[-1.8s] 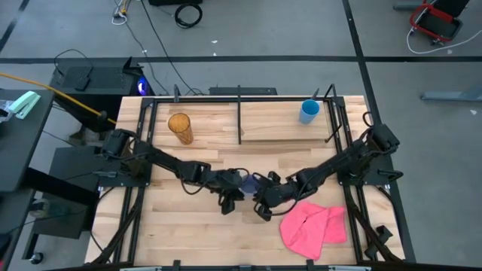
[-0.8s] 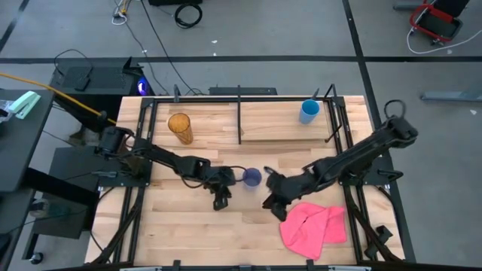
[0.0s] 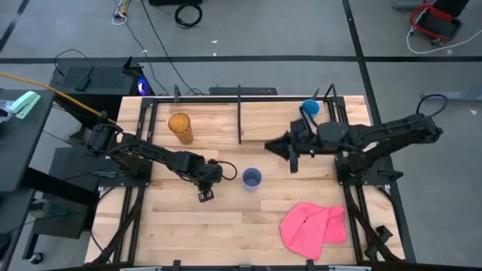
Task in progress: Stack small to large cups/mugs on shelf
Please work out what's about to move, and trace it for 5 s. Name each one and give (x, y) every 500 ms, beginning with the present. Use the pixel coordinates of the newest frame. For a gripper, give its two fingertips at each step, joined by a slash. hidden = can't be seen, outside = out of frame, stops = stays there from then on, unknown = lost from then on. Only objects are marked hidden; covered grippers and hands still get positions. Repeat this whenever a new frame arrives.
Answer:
lavender plastic cup: (252, 179) (252, 179) (252, 179) (252, 179) (252, 179) (252, 179) (253, 180) (255, 178) (261, 167) (269, 128) (281, 105)
robot's left gripper: (209, 183)/(209, 184) (208, 178)/(208, 180) (205, 177)/(205, 178) (202, 177)/(203, 179) (203, 177)/(204, 179) (204, 177)/(204, 179) (204, 177)/(205, 179) (205, 177)/(206, 179) (209, 177)/(209, 179) (214, 177)/(215, 179) (221, 175)/(221, 177)
robot's right gripper: (264, 145)/(265, 142) (256, 139)/(258, 136) (256, 159)/(259, 155) (258, 171)/(261, 166) (257, 171)/(260, 167) (256, 174)/(259, 169) (257, 172)/(258, 169) (258, 170)/(258, 170) (267, 158)/(267, 158) (275, 117)/(275, 117) (288, 92)/(288, 92)

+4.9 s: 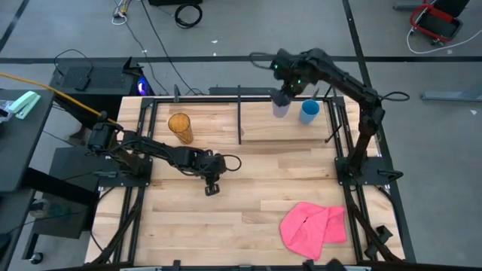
robot's left gripper: (219, 176)/(219, 178) (222, 174)/(223, 176) (223, 174)/(223, 176) (223, 174)/(223, 176) (223, 174)/(223, 176) (223, 174)/(223, 176) (223, 174)/(223, 176) (223, 174)/(223, 176) (226, 174)/(226, 176) (226, 170)/(226, 172) (213, 144)/(214, 146)
robot's right gripper: (288, 95)/(288, 95) (288, 98)/(288, 98) (286, 100)/(286, 100) (287, 102)/(288, 102) (288, 104)/(289, 103) (288, 104)/(290, 102) (289, 102)/(292, 99) (292, 99)/(296, 97) (282, 132)/(284, 128) (280, 164)/(282, 160) (282, 177)/(285, 173)

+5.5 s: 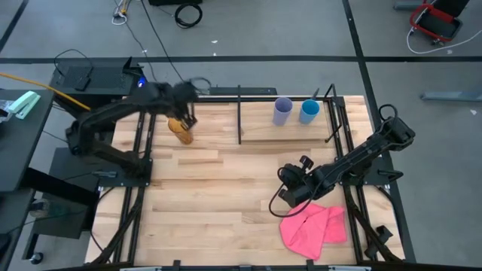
amber translucent tumbler: (181, 129) (180, 128) (180, 127) (179, 126) (182, 128) (194, 137) (206, 146) (225, 160) (240, 160) (244, 160) (245, 161)
robot's left gripper: (182, 109)/(183, 111) (173, 106)/(175, 107) (170, 116)/(173, 118) (171, 115)/(173, 117) (174, 117)/(174, 117) (181, 121)/(181, 121) (197, 134)/(197, 134) (221, 148)/(221, 148) (239, 146)/(239, 146) (243, 148)/(243, 148) (244, 151)/(244, 151)

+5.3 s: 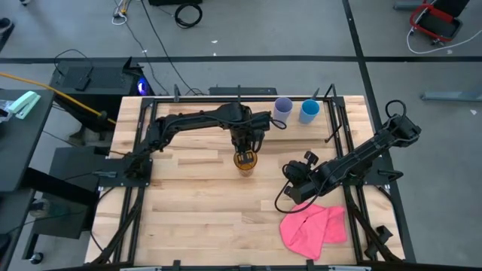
robot's left gripper: (244, 150)/(244, 151) (244, 149)/(244, 151) (241, 147)/(242, 152) (234, 133)/(235, 138) (226, 113)/(228, 118) (221, 105)/(224, 109) (206, 123)/(208, 127) (196, 137)/(198, 141) (194, 147)/(196, 150) (203, 147)/(205, 151) (206, 146)/(208, 150)
robot's right gripper: (288, 173)/(290, 169) (288, 173)/(290, 169) (288, 173)/(290, 169) (287, 173)/(290, 169) (288, 177)/(290, 173) (289, 181)/(291, 177) (289, 182)/(291, 178) (284, 173)/(286, 170) (264, 149)/(266, 146) (260, 141)/(262, 138) (253, 150)/(256, 145)

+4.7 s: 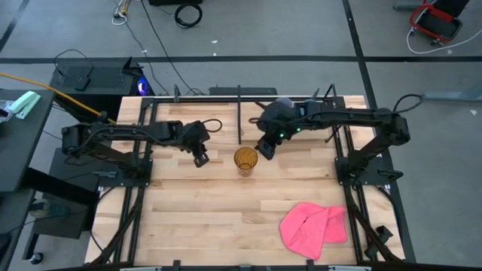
robot's left gripper: (205, 147)/(207, 150) (207, 145)/(209, 149) (208, 145)/(210, 149) (210, 146)/(212, 150) (219, 160)/(220, 164) (227, 168)/(227, 170) (232, 169)/(233, 171) (235, 168)/(235, 170) stops
robot's right gripper: (255, 149)/(258, 144) (253, 147)/(257, 142) (254, 154)/(257, 148) (252, 156)/(255, 150) (250, 159)/(252, 153) (250, 159)/(253, 153) (252, 160)/(254, 154) (252, 160)/(255, 155) (254, 158)/(256, 153) (256, 157)/(258, 154) (256, 155)/(257, 153)

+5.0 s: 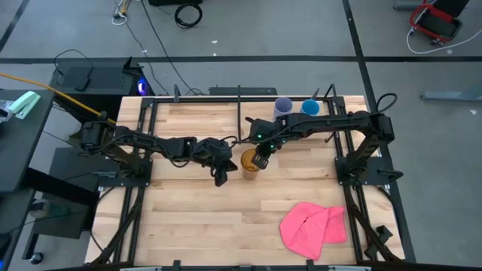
amber translucent tumbler: (252, 164) (252, 162) (259, 135) (260, 113) (259, 108) stops
robot's right gripper: (256, 155)/(257, 153) (256, 150)/(256, 150) (264, 127)/(264, 127) (270, 100)/(270, 100) (262, 95)/(263, 95) stops

